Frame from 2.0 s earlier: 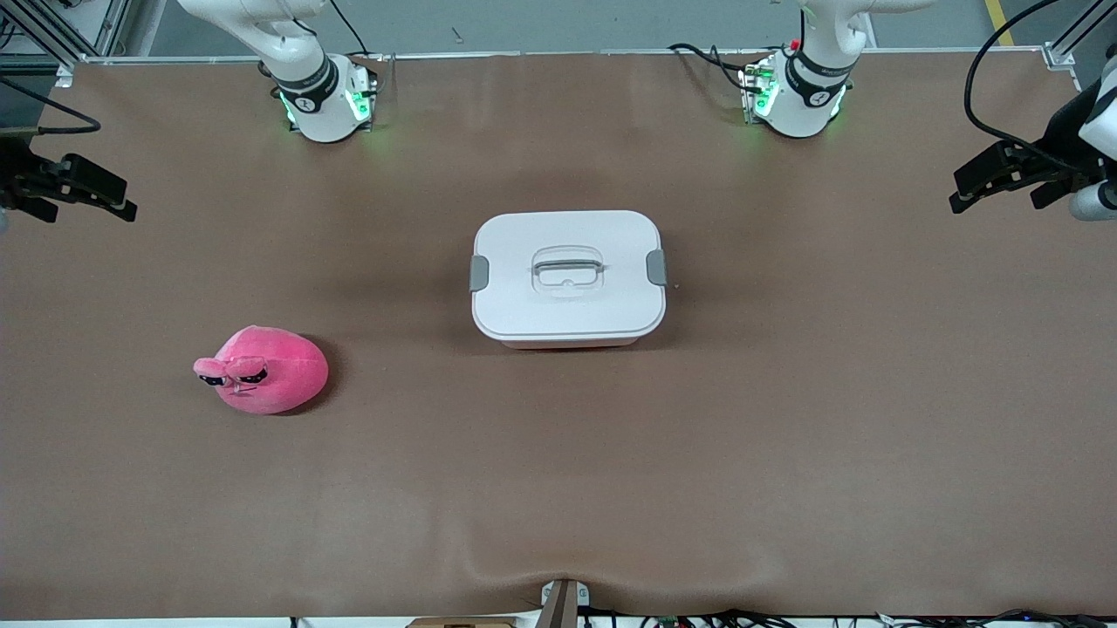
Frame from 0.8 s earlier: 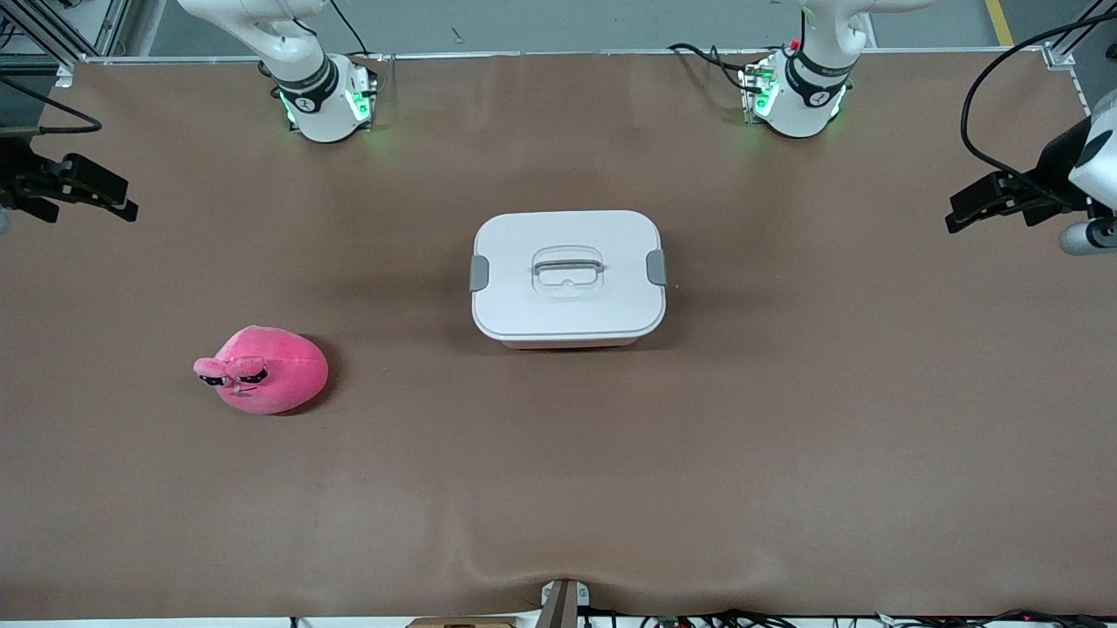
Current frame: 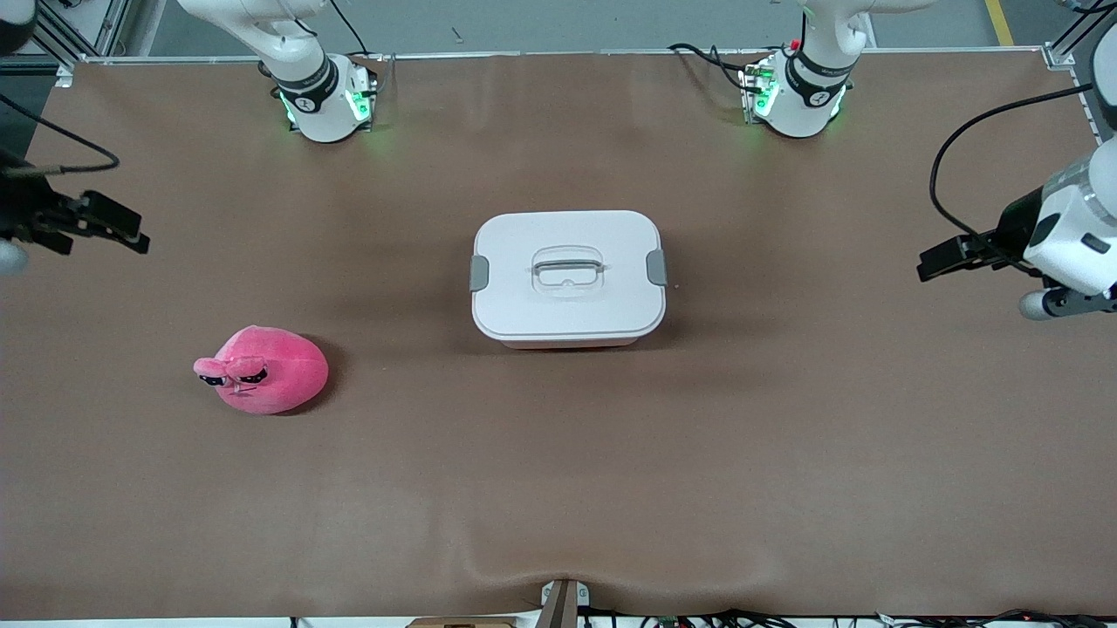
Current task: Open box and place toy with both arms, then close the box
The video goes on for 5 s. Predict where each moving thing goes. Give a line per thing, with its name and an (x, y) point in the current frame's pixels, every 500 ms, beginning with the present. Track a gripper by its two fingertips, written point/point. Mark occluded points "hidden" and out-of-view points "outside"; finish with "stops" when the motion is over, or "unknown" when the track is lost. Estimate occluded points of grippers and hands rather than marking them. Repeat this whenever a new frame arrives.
pink plush toy: (265, 370) (265, 370) (265, 370) (265, 370) (265, 370) (265, 371) (266, 371) (269, 368) (265, 370) (242, 410) (207, 426)
robot's left gripper: (923, 275)/(989, 264) (876, 291)/(938, 271) (832, 296)/(888, 268) (774, 297)/(822, 258) (719, 298)/(759, 254) (679, 301)/(712, 254) (639, 297)/(662, 246) (608, 288)/(622, 235) (590, 289)/(597, 237) (572, 292)/(576, 242) (571, 290)/(572, 242)
robot's right gripper: (75, 248)/(145, 247) (124, 309)/(189, 307) (142, 326)/(205, 324) (159, 354)/(220, 344) (206, 379)/(260, 355) (224, 374)/(274, 350) (230, 378)/(278, 356) (251, 372)/(265, 365) (244, 373)/(252, 369) (222, 393)/(229, 386) (174, 420)/(180, 411)

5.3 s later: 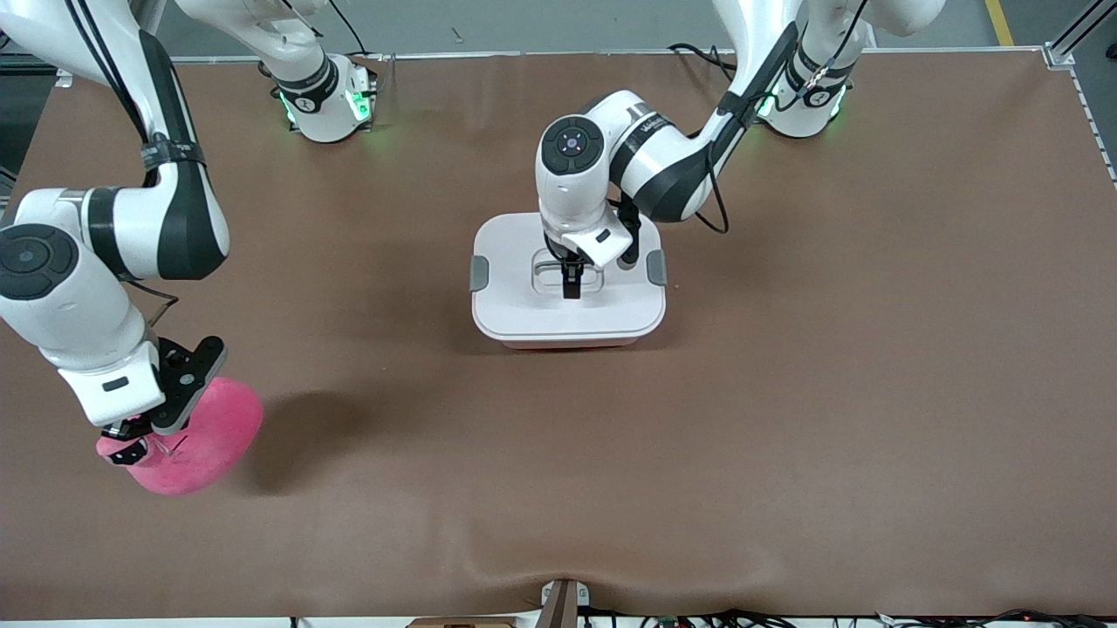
pink plush toy: (189, 434) (183, 436) (183, 438) (189, 440) (199, 436) (257, 406) (340, 364) (414, 320) (461, 270) (472, 274) (479, 271)
white box lid with handle: (567, 274) (567, 275) (567, 276) (563, 272) (581, 278) (631, 301) (692, 328) (747, 353) (787, 366) (797, 368) (802, 368)
robot's left gripper: (572, 290)/(573, 244) (571, 277)/(571, 265) (569, 270)/(569, 267) (565, 266)/(565, 262) (578, 266)/(578, 262) (640, 301)/(640, 297) (705, 329)/(705, 324) (757, 349)/(757, 345) (800, 361)/(800, 357) (808, 363)/(809, 359) (812, 363)/(812, 359)
robot's right gripper: (164, 424)/(170, 415) (159, 425)/(165, 415) (159, 425)/(165, 416) (165, 426)/(170, 417) (173, 422)/(179, 413) (203, 408)/(206, 398) (312, 365)/(312, 355) (430, 279)/(427, 271) (484, 228)/(480, 221) (489, 240)/(485, 232) (498, 236)/(495, 228)

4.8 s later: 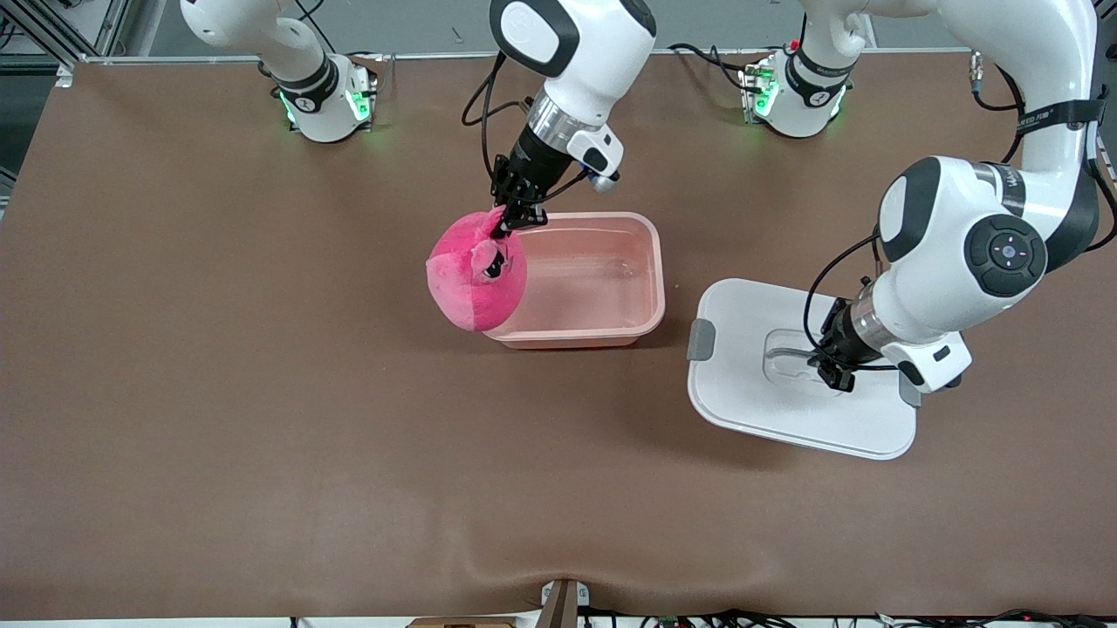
pink plush toy: (477, 272) (482, 269) (495, 273) (562, 288) (562, 288) (562, 288) (562, 288) (562, 288) hidden hidden hidden
white box lid with handle: (803, 368) (801, 368) (801, 368) (799, 367) (760, 354) (721, 340) (682, 325) (640, 301) (600, 283) (574, 272) (567, 274)
robot's left gripper: (814, 364)/(814, 359) (812, 363)/(812, 359) (811, 363)/(812, 358) (811, 362)/(811, 358) (803, 360)/(804, 356) (747, 343)/(747, 339) (691, 321)/(691, 317) (646, 296)/(646, 292) (603, 277)/(603, 273) (576, 265)/(576, 262) (569, 268)/(569, 265)
robot's right gripper: (495, 235)/(492, 228) (504, 232)/(501, 225) (506, 230)/(493, 201) (470, 242)/(461, 194) (320, 352)/(344, 295) (166, 383)/(226, 340) (74, 351)/(149, 327) (62, 280)/(131, 268) (94, 252)/(166, 243) (65, 231)/(141, 222) (61, 226)/(137, 217)

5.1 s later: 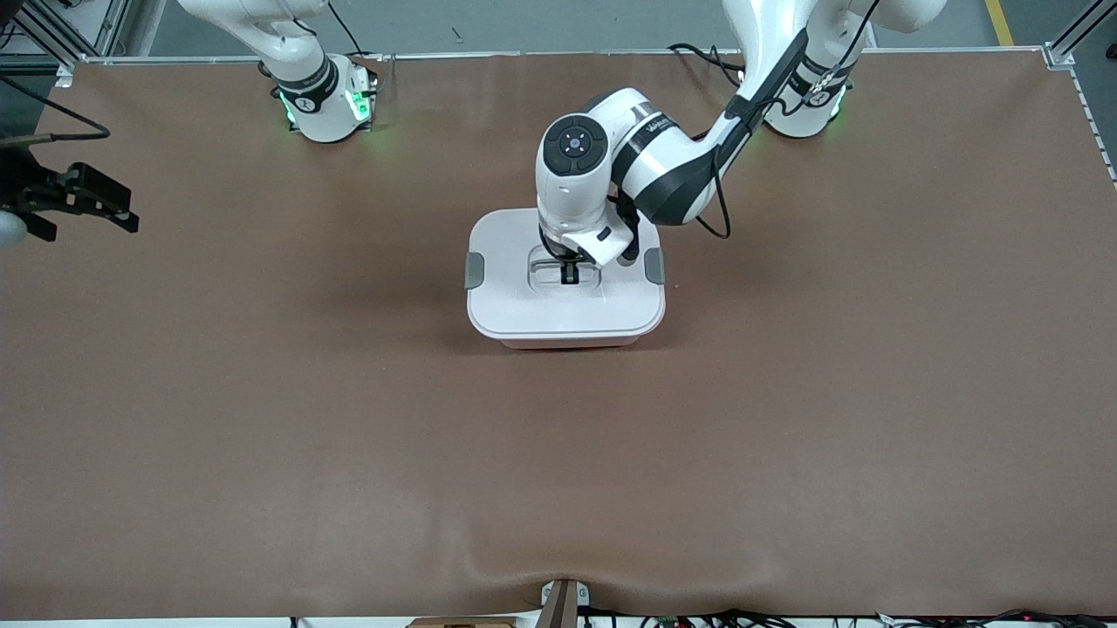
robot's left gripper: (567, 267)/(567, 263) (570, 266)/(570, 263) (571, 268)/(571, 264) (571, 271)/(571, 268) (574, 278)/(573, 269) (592, 302)/(592, 256) (639, 334)/(645, 280) (711, 350)/(727, 294) (785, 365)/(808, 312) (863, 374)/(891, 323) (921, 338)/(974, 305)
robot's right gripper: (59, 235)/(135, 226) (76, 245)/(144, 239) (79, 246)/(147, 240) (87, 247)/(156, 240) (83, 247)/(153, 240) (73, 246)/(144, 239) (71, 245)/(143, 238) (71, 243)/(142, 238) (77, 235)/(147, 234) (79, 235)/(148, 234) (92, 234)/(162, 231)

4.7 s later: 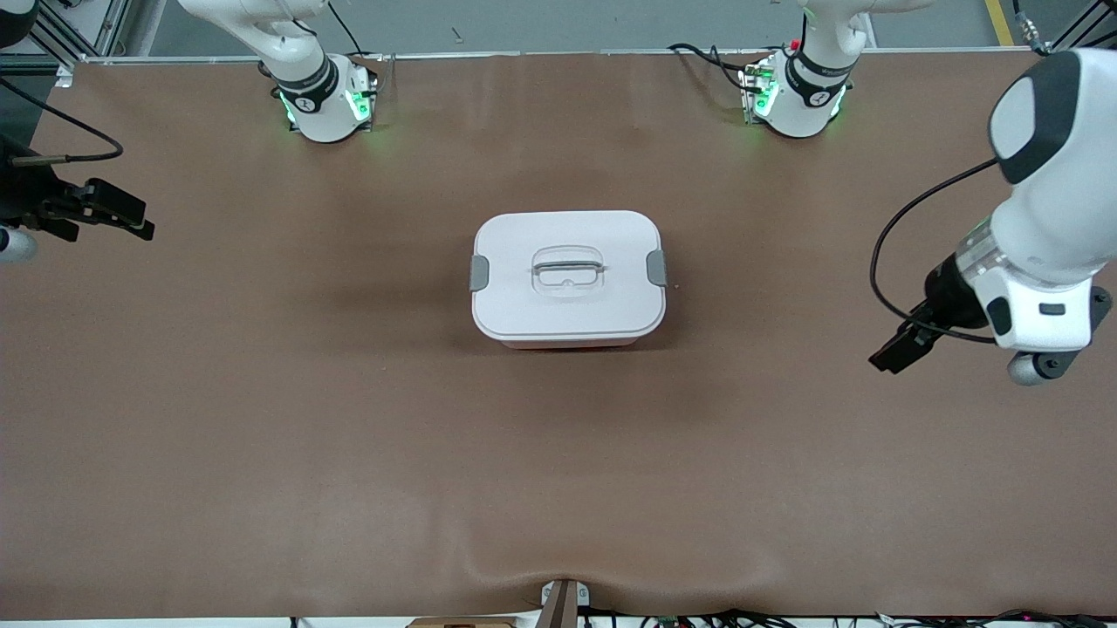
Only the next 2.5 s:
robot's left gripper: (878, 364)/(916, 319) (936, 322)/(995, 295) (978, 259)/(1048, 239) (986, 205)/(1059, 193) stops

